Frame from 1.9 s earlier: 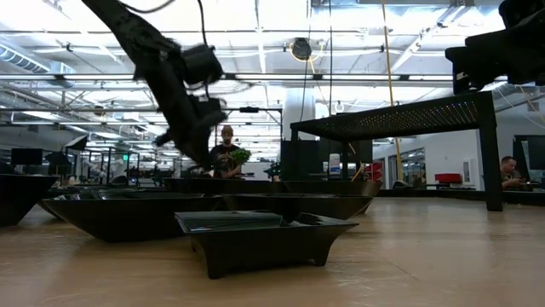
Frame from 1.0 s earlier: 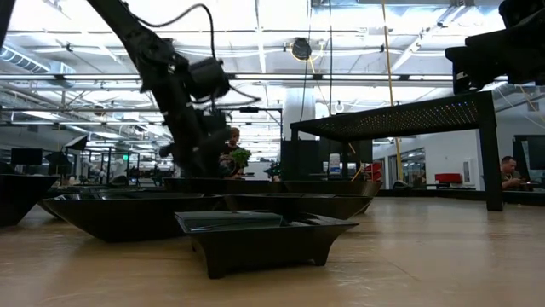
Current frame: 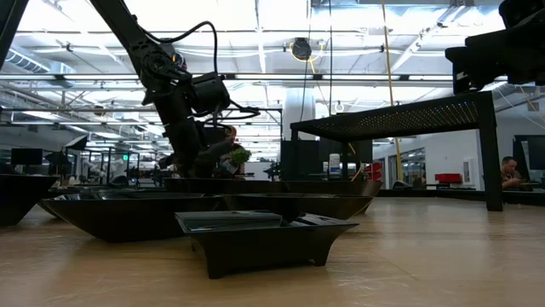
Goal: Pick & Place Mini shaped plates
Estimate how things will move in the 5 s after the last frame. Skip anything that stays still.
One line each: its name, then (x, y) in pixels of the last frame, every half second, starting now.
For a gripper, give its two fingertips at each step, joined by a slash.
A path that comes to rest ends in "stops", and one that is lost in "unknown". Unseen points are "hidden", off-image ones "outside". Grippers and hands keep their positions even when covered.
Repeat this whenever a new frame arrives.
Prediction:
black mini plate: hidden hidden (281, 81) (328, 67) (339, 86) hidden hidden hidden hidden hidden hidden
robot's left gripper: (210, 197)/(212, 197) (221, 157)/(222, 157) (275, 59)/(275, 58) (324, 71)/(325, 71) (328, 88)/(328, 88) (327, 89)/(331, 85) (326, 89)/(331, 85) (305, 99)/(315, 89) (312, 122)/(322, 111) (315, 111)/(323, 99) outside

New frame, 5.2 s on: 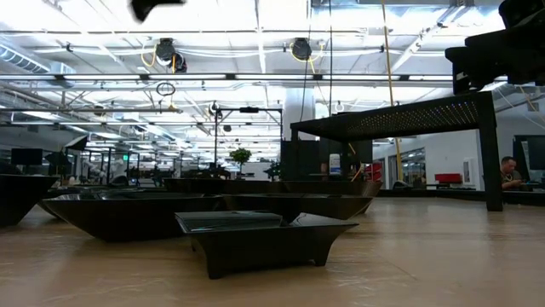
robot's left gripper: (181, 9)/(180, 2) (127, 69)/(127, 68) (128, 88)/(127, 85) stops
robot's right gripper: (466, 55)/(452, 64) (467, 55)/(452, 64) (463, 17)/(449, 28) (431, 6)/(427, 17) (345, 20)/(356, 21) (332, 117)/(339, 118) (338, 120)/(342, 123) (341, 130)/(344, 132) (341, 121)/(342, 122) (338, 118)/(339, 120) (341, 130)/(343, 131)

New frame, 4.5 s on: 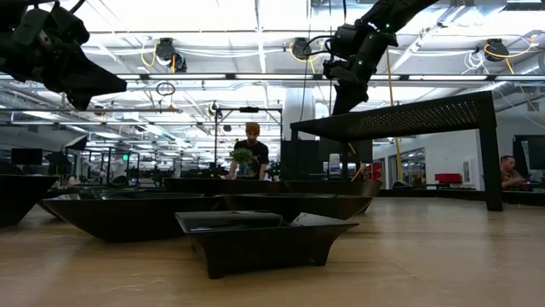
robot's right gripper: (338, 118)/(339, 120) (341, 130)/(343, 131) (341, 130)/(341, 130) (343, 104)/(343, 104) (336, 107)/(339, 107) (339, 124)/(341, 125) (341, 126)/(343, 127) (348, 129)/(349, 130) (351, 118)/(353, 119) (352, 122)/(355, 124) (351, 126)/(355, 128)

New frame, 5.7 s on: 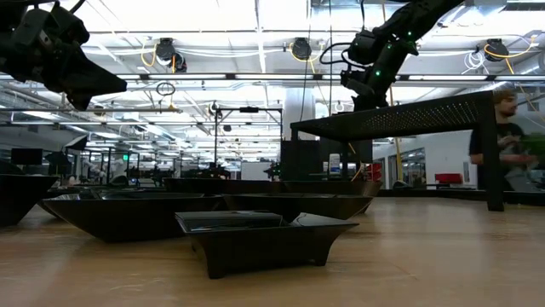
black mini plate: hidden hidden (337, 93) (344, 100) (351, 107) (351, 112) (351, 109) (353, 103) (364, 107) stops
robot's right gripper: (356, 128)/(356, 128) (355, 119)/(355, 119) (349, 88)/(349, 88) (352, 93)/(352, 93) (357, 102)/(357, 102) (356, 100)/(355, 102) (347, 97)/(347, 99) (347, 111)/(347, 110) (342, 98)/(342, 98) (370, 80)/(370, 81) (364, 101)/(364, 101)

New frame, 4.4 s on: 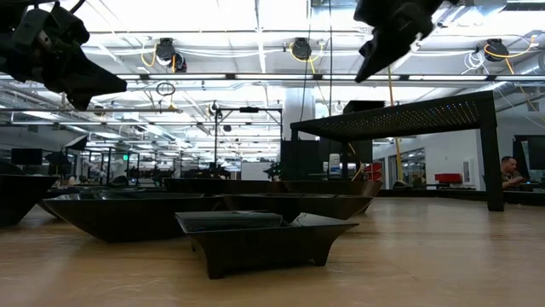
robot's left gripper: (128, 87)/(127, 85) (128, 87)/(127, 85) (128, 87)/(127, 85) (128, 87)/(127, 85) (128, 87)/(127, 85) (128, 87)/(127, 85) (128, 87)/(127, 85) (141, 24)/(140, 20) (149, 58)/(150, 55) (226, 88)/(234, 77) (226, 185)/(239, 185)
robot's right gripper: (364, 77)/(362, 79) (366, 101)/(366, 101) (356, 101)/(356, 101) (341, 108)/(341, 108) (335, 83)/(335, 83) (351, 39)/(351, 40) outside (390, 13)/(390, 13) (400, 36)/(399, 36) (402, 41)/(402, 41) (402, 43)/(402, 43)

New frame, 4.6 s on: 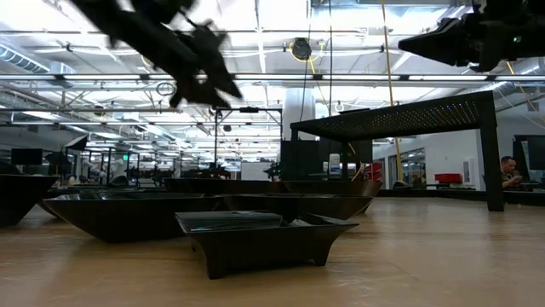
black square mini plate: hidden hidden hidden hidden (252, 111) (289, 70) (304, 69) (304, 65) (304, 62) hidden hidden
robot's left gripper: (233, 117)/(244, 108) (227, 191)/(240, 189) (223, 203)/(235, 202) (228, 190)/(229, 190) (243, 91)/(243, 91) (291, 55)/(291, 55) (300, 49)/(300, 49) (300, 46)/(301, 46) (300, 48)/(301, 49) (304, 43)/(309, 46) (291, 47)/(309, 51)
robot's right gripper: (402, 40)/(402, 40) (402, 43)/(402, 43) (402, 43)/(402, 43) (402, 44)/(402, 44) (398, 38)/(398, 39) (374, 33)/(370, 38) (333, 56)/(333, 60) (323, 61)/(324, 64) (323, 63)/(325, 65) (324, 63)/(324, 63) (328, 76)/(328, 76)

